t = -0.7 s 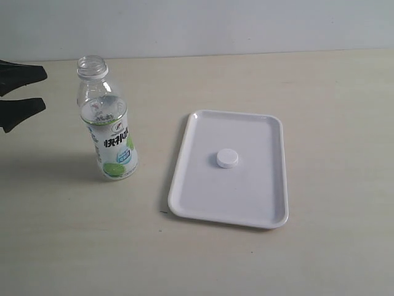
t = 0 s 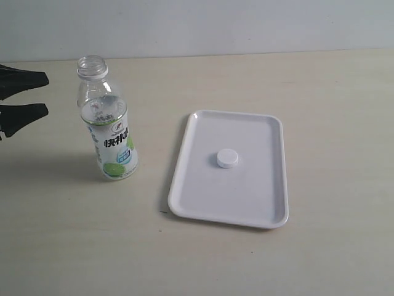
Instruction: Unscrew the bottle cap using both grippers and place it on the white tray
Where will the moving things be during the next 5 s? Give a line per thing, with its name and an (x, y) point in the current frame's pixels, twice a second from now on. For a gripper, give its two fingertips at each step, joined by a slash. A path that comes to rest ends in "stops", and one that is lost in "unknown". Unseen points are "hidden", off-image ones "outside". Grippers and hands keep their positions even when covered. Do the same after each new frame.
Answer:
robot's left gripper: (46, 108)/(47, 78) (42, 85)/(42, 81) (41, 97)/(41, 97) (4, 35)/(4, 35) (4, 36)/(4, 36) outside outside outside outside outside outside

